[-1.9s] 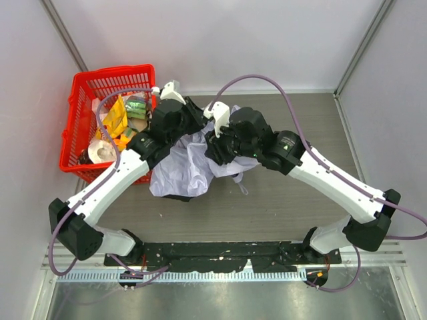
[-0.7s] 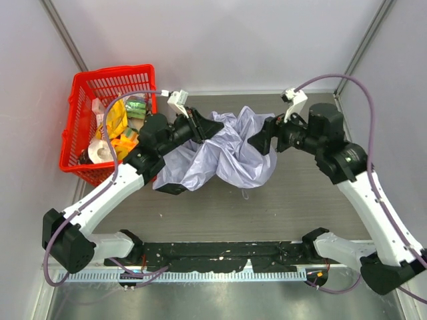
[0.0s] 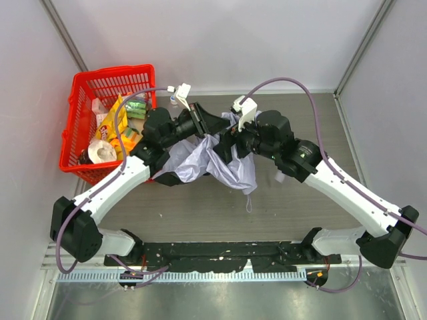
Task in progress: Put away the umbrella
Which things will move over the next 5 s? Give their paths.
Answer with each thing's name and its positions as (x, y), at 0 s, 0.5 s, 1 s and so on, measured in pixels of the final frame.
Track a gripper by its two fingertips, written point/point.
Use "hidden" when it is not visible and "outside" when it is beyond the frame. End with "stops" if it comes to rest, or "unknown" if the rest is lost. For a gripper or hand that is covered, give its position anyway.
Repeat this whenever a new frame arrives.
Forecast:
lavender folding umbrella: (215, 153) (218, 152) (218, 149) (227, 158) (244, 174) (256, 159) (266, 151) (279, 141) (285, 140) (278, 141) (286, 138)
robot's left gripper: (229, 122)/(231, 122) (232, 124)/(233, 124) (234, 122)/(234, 123) (234, 119)/(233, 121) (194, 102)/(204, 108) (199, 147)/(216, 141) (210, 141)/(215, 140) (179, 133)/(188, 132) (209, 139)/(223, 132) (224, 142)/(229, 137) (198, 135)/(198, 135)
robot's right gripper: (215, 148)/(233, 135) (227, 147)/(246, 135) (216, 144)/(233, 132) (218, 140)/(219, 138) (245, 167)/(249, 164) (258, 152)/(263, 149) (260, 150)/(265, 147) (285, 128)/(292, 126) (275, 137)/(281, 134) (269, 140)/(274, 135) (298, 140)/(305, 139)

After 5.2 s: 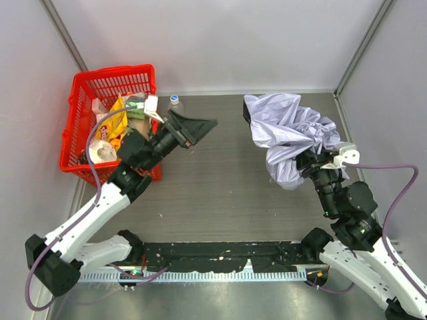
lavender folding umbrella: (295, 138) (288, 138) (281, 141) (285, 138) (299, 125) (294, 120) (282, 120) (265, 135) (255, 150) (249, 160) (245, 164)
robot's left gripper: (209, 124)/(216, 120) (226, 133)/(237, 125) (234, 132)/(234, 132) (215, 128)/(216, 128) (199, 136)/(208, 135) (183, 160)/(192, 159) (185, 164)/(194, 162) (181, 166)/(190, 164) (182, 171)/(190, 169) (191, 183)/(197, 183) (205, 194)/(215, 183)
robot's right gripper: (296, 140)/(302, 139) (283, 140)/(289, 137) (283, 138)/(290, 136) (290, 146)/(296, 145) (292, 110)/(298, 107) (258, 140)/(259, 135) (287, 97)/(290, 93) (254, 136)/(254, 133) (240, 167)/(241, 162) (231, 171)/(232, 167) (226, 172)/(227, 169)

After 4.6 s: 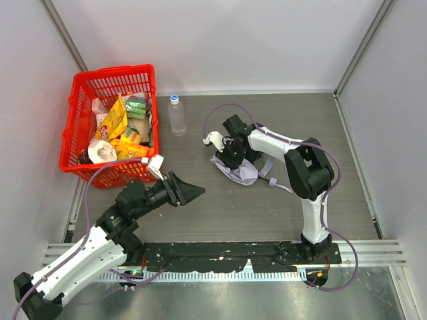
lavender folding umbrella: (246, 162) (244, 165) (245, 166) (246, 167) (247, 167) (247, 169) (248, 170) (246, 172) (249, 165) stops
robot's left gripper: (197, 189)/(205, 188) (205, 193)/(214, 179) (212, 179)/(216, 163) (216, 170)/(219, 157) (219, 168)/(222, 154) (221, 168)/(225, 154) (223, 167)/(225, 161) (224, 170)/(226, 164) (223, 172)/(225, 165) stops
robot's right gripper: (229, 171)/(230, 168) (225, 174)/(226, 171) (224, 175)/(225, 172) (224, 175)/(225, 173) (226, 174)/(227, 171) (227, 176)/(228, 173) (227, 176)/(229, 173) (233, 172)/(245, 159) (230, 197)/(240, 179) (223, 188)/(232, 169) (225, 186)/(235, 168)

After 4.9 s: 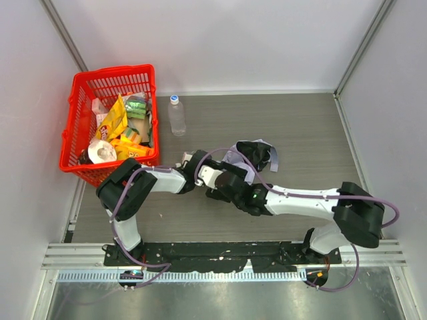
lavender folding umbrella: (249, 165) (249, 165) (250, 167) (247, 171) (243, 175) (240, 178) (241, 179) (243, 179) (244, 180) (246, 181) (248, 181)
robot's left gripper: (223, 174)/(225, 167) (223, 174)/(225, 167) (222, 175)/(224, 168) (220, 175)/(223, 169) (215, 178)/(218, 171) (207, 182)/(216, 165) (207, 183)/(217, 167) (220, 176)/(230, 161) (224, 172)/(228, 166) (222, 175)/(227, 170) (219, 177)/(224, 171)
robot's right gripper: (224, 186)/(233, 168) (216, 188)/(226, 170) (225, 178)/(235, 161) (225, 180)/(236, 166) (223, 182)/(226, 178) (221, 180)/(224, 178) (225, 180)/(227, 179) (225, 182)/(227, 181) (226, 181)/(229, 180) (224, 182)/(238, 173) (222, 192)/(236, 180)

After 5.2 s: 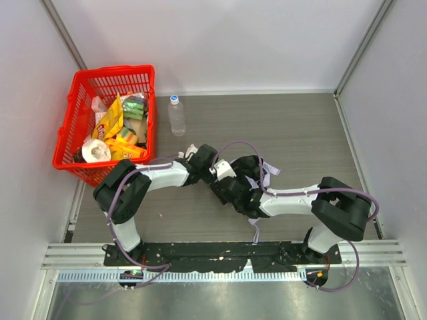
robot's left gripper: (219, 178)/(224, 172) (219, 175)/(224, 170) (216, 176)/(230, 162) (218, 175)/(228, 165) (222, 173)/(226, 170) (220, 176)/(224, 171) (219, 177)/(223, 173) (220, 176)/(224, 171) (218, 177)/(233, 164) (221, 173)/(234, 163) (226, 172)/(230, 168)
robot's right gripper: (224, 189)/(239, 179) (224, 186)/(234, 181) (223, 181)/(230, 179) (225, 180)/(230, 180) (228, 180)/(239, 179) (218, 190)/(234, 178) (223, 184)/(239, 175) (226, 184)/(234, 180) (231, 182)/(238, 179) (227, 182)/(232, 180) (228, 184)/(233, 182)

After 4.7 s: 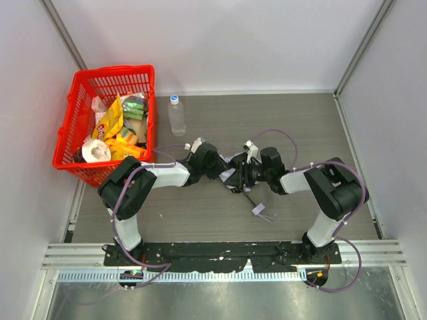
robot's left gripper: (224, 171)/(229, 167) (227, 173)/(232, 169) (225, 175)/(230, 171) (224, 174)/(229, 170) (222, 176)/(237, 164) (225, 175)/(233, 167) (231, 173)/(233, 170) (231, 173)/(234, 170) (230, 172)/(233, 169) (224, 177)/(238, 163) (225, 175)/(231, 170)
robot's right gripper: (226, 184)/(230, 182) (230, 182)/(243, 178) (221, 188)/(235, 178) (227, 182)/(234, 178) (228, 179)/(235, 176) (226, 180)/(231, 178) (229, 181)/(239, 178) (222, 181)/(238, 172) (235, 177)/(238, 175) (230, 174)/(235, 172) (226, 176)/(229, 175)

